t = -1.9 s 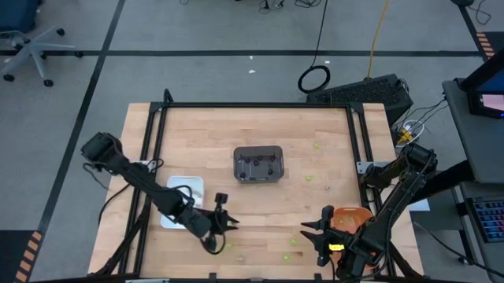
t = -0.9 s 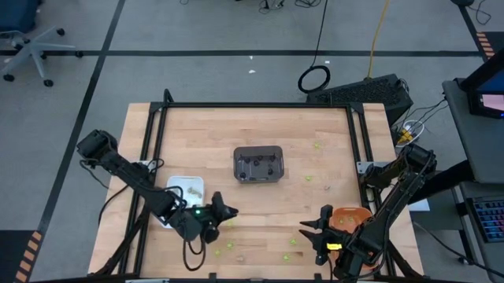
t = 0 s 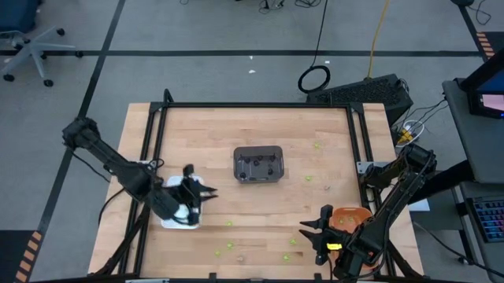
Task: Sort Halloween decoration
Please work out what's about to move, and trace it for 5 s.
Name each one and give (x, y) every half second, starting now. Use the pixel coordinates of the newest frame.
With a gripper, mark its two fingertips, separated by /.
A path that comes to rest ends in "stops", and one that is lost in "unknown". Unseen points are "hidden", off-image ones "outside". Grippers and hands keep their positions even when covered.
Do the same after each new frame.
robot's left gripper: (218, 191)/(218, 194) (190, 187)/(190, 190) (186, 191)/(187, 195) (184, 195)/(187, 204) (195, 200)/(196, 202) (210, 187)/(210, 187) (236, 178)/(236, 179) (242, 187)/(242, 188) (240, 196)/(240, 197) (237, 208)/(237, 208) (236, 209)/(237, 210)
robot's right gripper: (299, 229)/(300, 223) (299, 229)/(300, 223) (296, 223)/(296, 217) (292, 217)/(291, 211) (301, 216)/(300, 211) (311, 213)/(310, 207) (310, 182)/(311, 179) (306, 159)/(308, 156) (312, 144)/(316, 140) stops

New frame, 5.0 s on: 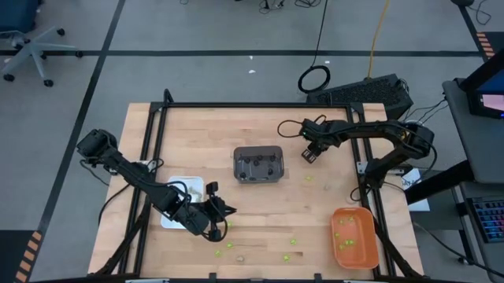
robot's right gripper: (314, 147)/(318, 143) (316, 149)/(316, 149) (308, 153)/(308, 153) (294, 183)/(294, 183) (295, 202)/(295, 202) (291, 203)/(291, 203) (290, 204)/(290, 204) stops

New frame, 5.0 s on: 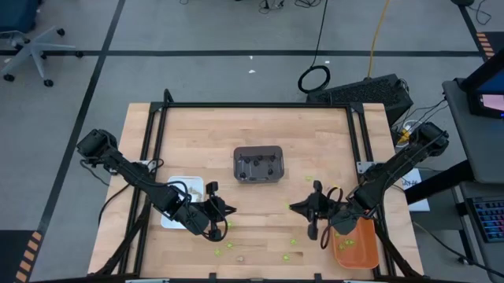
small green skull: (287, 207) (298, 212) hidden hidden hidden hidden hidden (352, 244) stops
robot's right gripper: (289, 207)/(289, 207) (293, 212)/(293, 212) (323, 222)/(323, 222) (354, 231)/(354, 231) (354, 232)/(355, 231) (344, 233)/(349, 227) (318, 213)/(321, 208) (315, 190)/(317, 184) (327, 188)/(329, 178) (330, 190)/(330, 180) (330, 189)/(330, 184)

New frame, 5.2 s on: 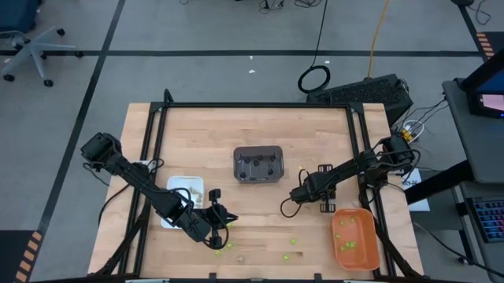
robot's left gripper: (238, 217)/(238, 218) (238, 217)/(238, 218) (238, 217)/(238, 218) (238, 217)/(238, 218) (238, 217)/(238, 218) (238, 217)/(238, 218) (238, 217)/(238, 218) (238, 217)/(239, 218) (238, 217)/(238, 217) (235, 222)/(235, 222) (234, 231)/(234, 232)
robot's right gripper: (329, 188)/(329, 186) (324, 188)/(324, 186) (303, 202)/(303, 201) (296, 206)/(297, 204) (294, 202)/(299, 194) (292, 201)/(298, 194) (294, 202)/(298, 197) (295, 202)/(295, 202) (272, 217)/(272, 217) (259, 222)/(259, 221) (272, 232)/(273, 228)

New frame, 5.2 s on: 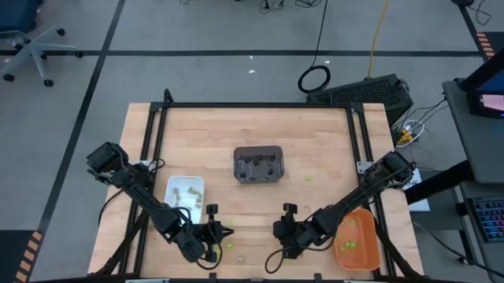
robot's right gripper: (274, 234)/(275, 227) (276, 235)/(276, 226) (272, 230)/(272, 230) (270, 231)/(270, 231) (268, 229)/(269, 229) (266, 234)/(265, 225) (262, 236)/(260, 227) (257, 240)/(254, 232) (254, 236)/(253, 230) (257, 243)/(255, 235) (258, 243)/(257, 235)

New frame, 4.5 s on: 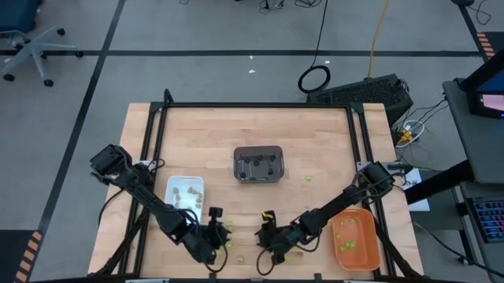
robot's left gripper: (230, 233)/(230, 239) (233, 225)/(231, 233) (231, 226)/(230, 232) (232, 227)/(231, 232) (233, 228)/(232, 229) (232, 227)/(231, 229) (233, 226)/(232, 228) (235, 220)/(234, 221) (235, 222)/(235, 223) (238, 219)/(237, 221) (246, 211)/(246, 217)

